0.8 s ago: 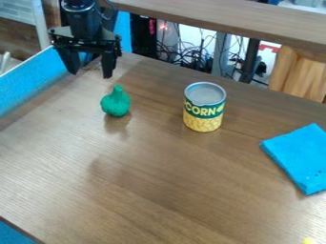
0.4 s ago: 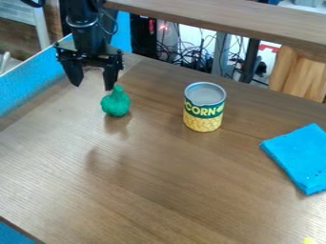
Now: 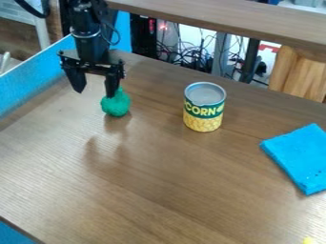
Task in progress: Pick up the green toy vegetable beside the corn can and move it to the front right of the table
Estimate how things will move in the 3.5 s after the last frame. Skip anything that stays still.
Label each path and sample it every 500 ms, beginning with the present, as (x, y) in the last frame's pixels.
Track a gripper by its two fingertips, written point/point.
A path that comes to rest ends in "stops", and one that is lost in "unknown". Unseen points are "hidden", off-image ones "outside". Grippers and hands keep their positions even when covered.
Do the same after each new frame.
green toy vegetable: (116, 103) (116, 102) (117, 102) (120, 101) (120, 100) (128, 86) (175, 125) (240, 183)
black robot gripper: (80, 93)/(111, 97) (84, 100)/(114, 105) (95, 99)/(124, 104) (104, 103)/(133, 108) (106, 104)/(133, 110) (114, 93)/(143, 96) (161, 130)/(191, 141) (223, 182)/(256, 208)

